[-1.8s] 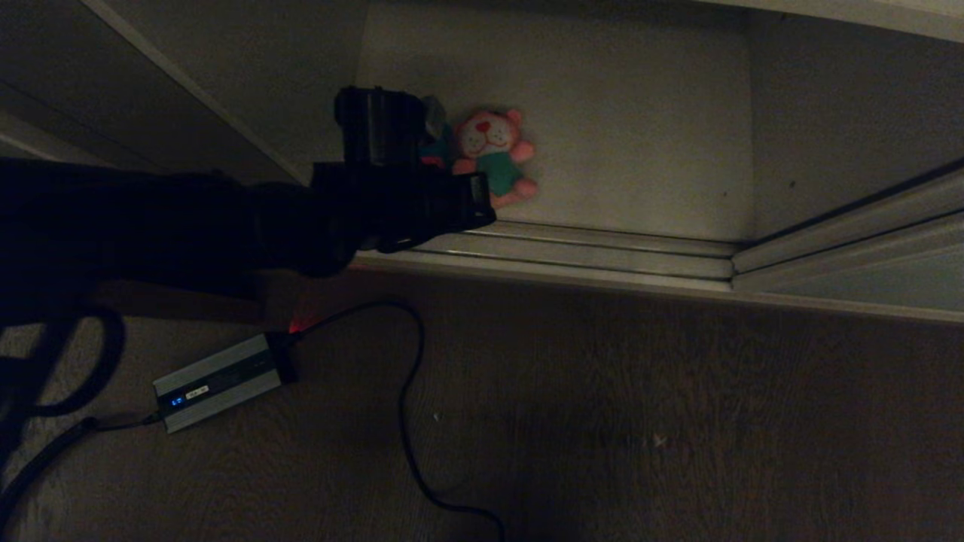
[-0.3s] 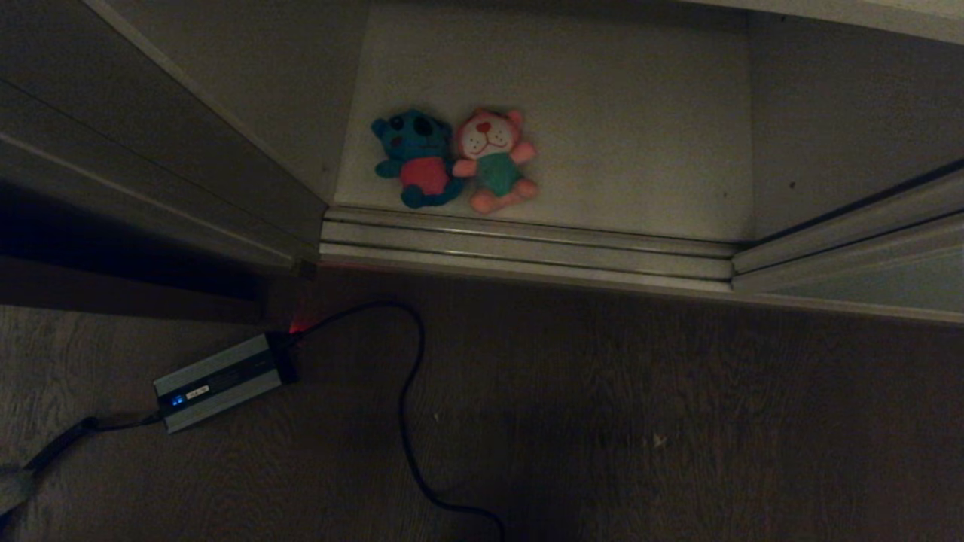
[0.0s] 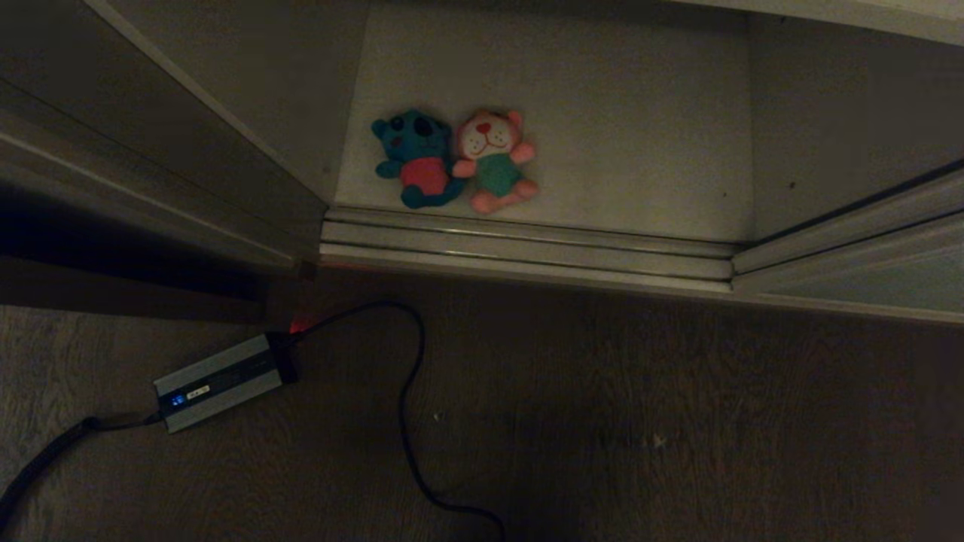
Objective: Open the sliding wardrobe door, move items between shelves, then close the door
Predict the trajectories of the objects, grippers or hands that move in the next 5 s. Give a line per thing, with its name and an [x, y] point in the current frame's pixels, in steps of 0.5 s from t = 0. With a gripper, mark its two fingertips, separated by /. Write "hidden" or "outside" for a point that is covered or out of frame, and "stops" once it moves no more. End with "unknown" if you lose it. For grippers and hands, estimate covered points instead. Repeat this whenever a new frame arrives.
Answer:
frosted sliding wardrobe door: [889, 271] [889, 271] [889, 271] [884, 275] [880, 280] [875, 285] [870, 289] stops

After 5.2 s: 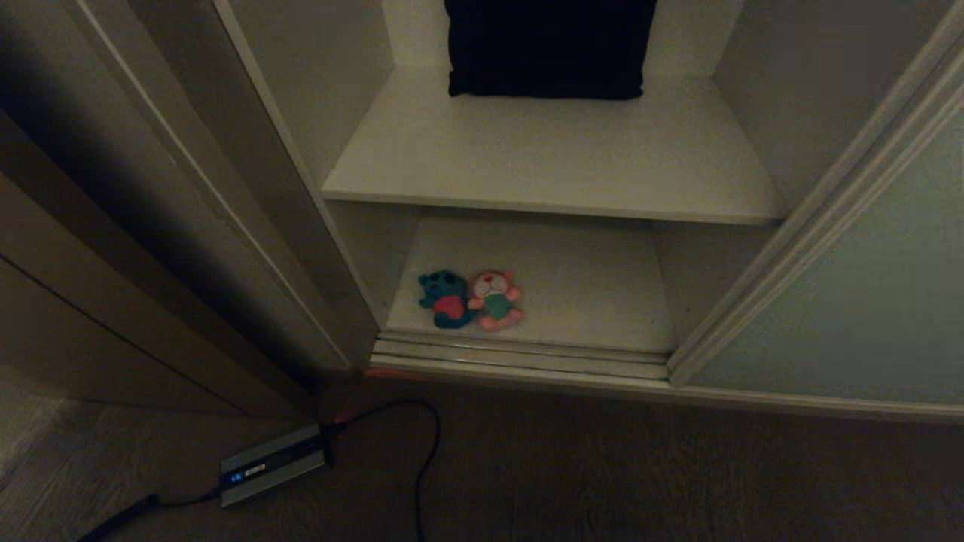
robot's right gripper: outside outside outside outside outside outside [955, 186]/[956, 187] [927, 186]/[928, 187] [913, 185]/[914, 187] [900, 183]/[901, 184] [897, 178]/[897, 180]

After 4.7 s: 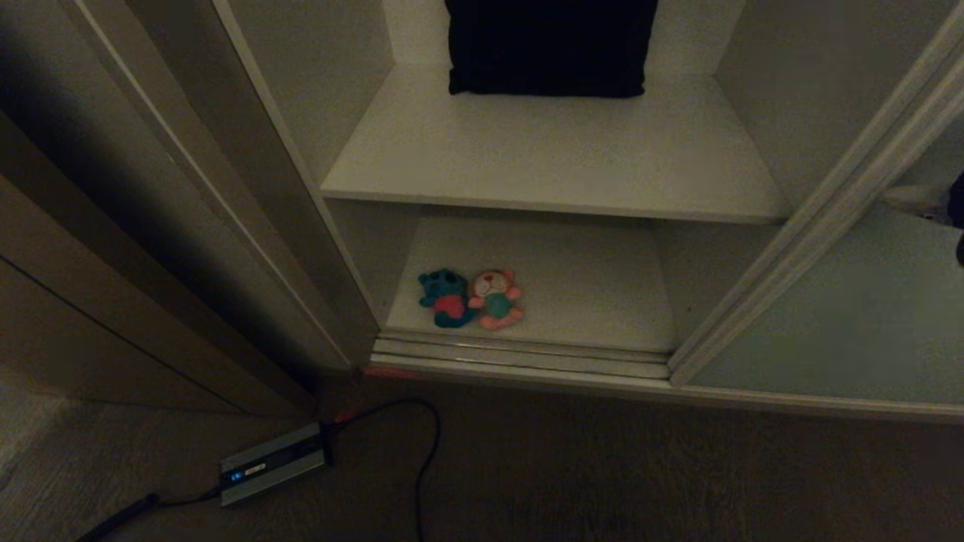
frosted sliding wardrobe door: [866, 292] [866, 292] [866, 292] [866, 292] [866, 291] [858, 274] [841, 245] [815, 227] [786, 211] [766, 204] [750, 200]
robot's right gripper: [889, 181]/[890, 183] [922, 176]/[923, 178] [943, 178]/[943, 179] [905, 187]/[906, 188] [878, 191]/[878, 192] [849, 189]/[850, 190] [783, 187]/[783, 188] [714, 220]/[715, 221] [800, 257]/[800, 257] [874, 265]/[874, 266] [959, 296]/[960, 297]

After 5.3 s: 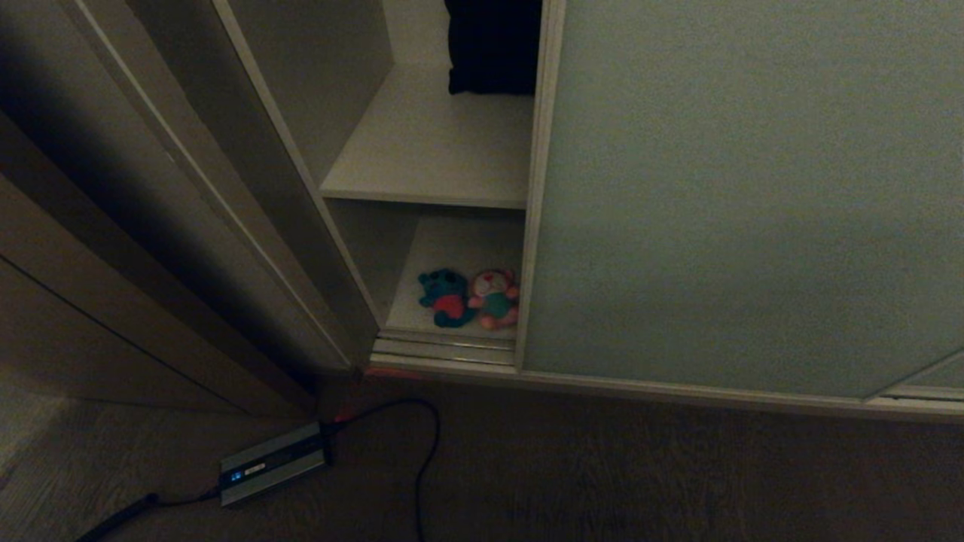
frosted sliding wardrobe door: [746, 199] [744, 199] [744, 199] [744, 199] [744, 199] [744, 199] [744, 199] [743, 199] [724, 195] [703, 191] [674, 185]

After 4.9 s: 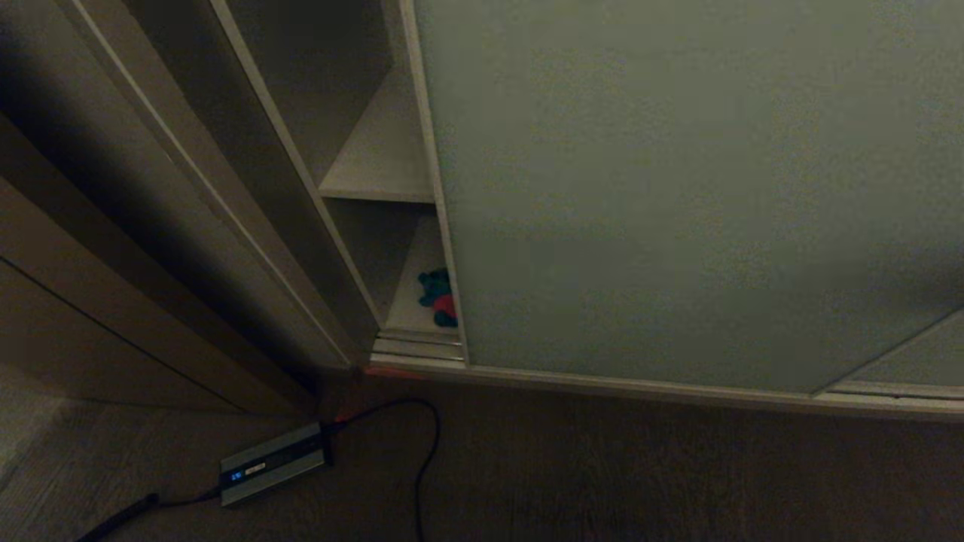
frosted sliding wardrobe door: [684, 187] [647, 180] [616, 174] [592, 170] [576, 168] stops
robot's right gripper: outside outside outside outside [961, 250]/[962, 251] [918, 324]/[919, 324] [958, 484]/[959, 483] outside outside stops

